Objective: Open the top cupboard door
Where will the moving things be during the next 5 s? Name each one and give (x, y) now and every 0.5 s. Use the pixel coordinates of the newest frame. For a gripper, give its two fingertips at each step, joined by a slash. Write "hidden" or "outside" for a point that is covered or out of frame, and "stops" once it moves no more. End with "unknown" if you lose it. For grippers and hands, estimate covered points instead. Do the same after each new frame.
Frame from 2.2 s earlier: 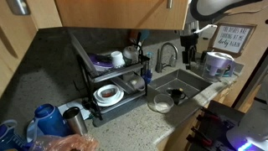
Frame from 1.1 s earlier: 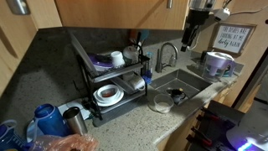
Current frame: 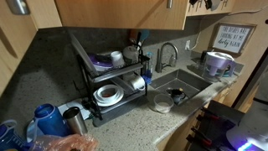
gripper: (166, 24)/(160, 23) (167, 13)/(162, 10) (164, 8)/(162, 5) (162, 6)/(162, 6) (162, 3)/(162, 3) outside outside outside outside outside outside

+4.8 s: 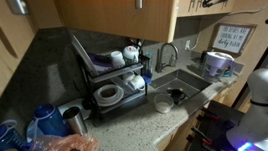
wooden cupboard door: (120, 17) (119, 18) (118, 18) (115, 19) (112, 20) (110, 21) (104, 21) (101, 22) (103, 22) stops
gripper: outside outside outside outside outside outside outside outside outside outside (139, 18)/(138, 18)

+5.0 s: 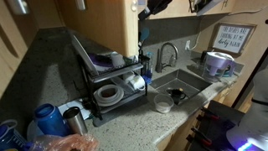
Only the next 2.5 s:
gripper: (139, 18)/(138, 18) (152, 32)/(152, 32) (162, 49)/(162, 49) (173, 71)/(173, 71) (182, 82)/(182, 82) (185, 84)/(185, 85)

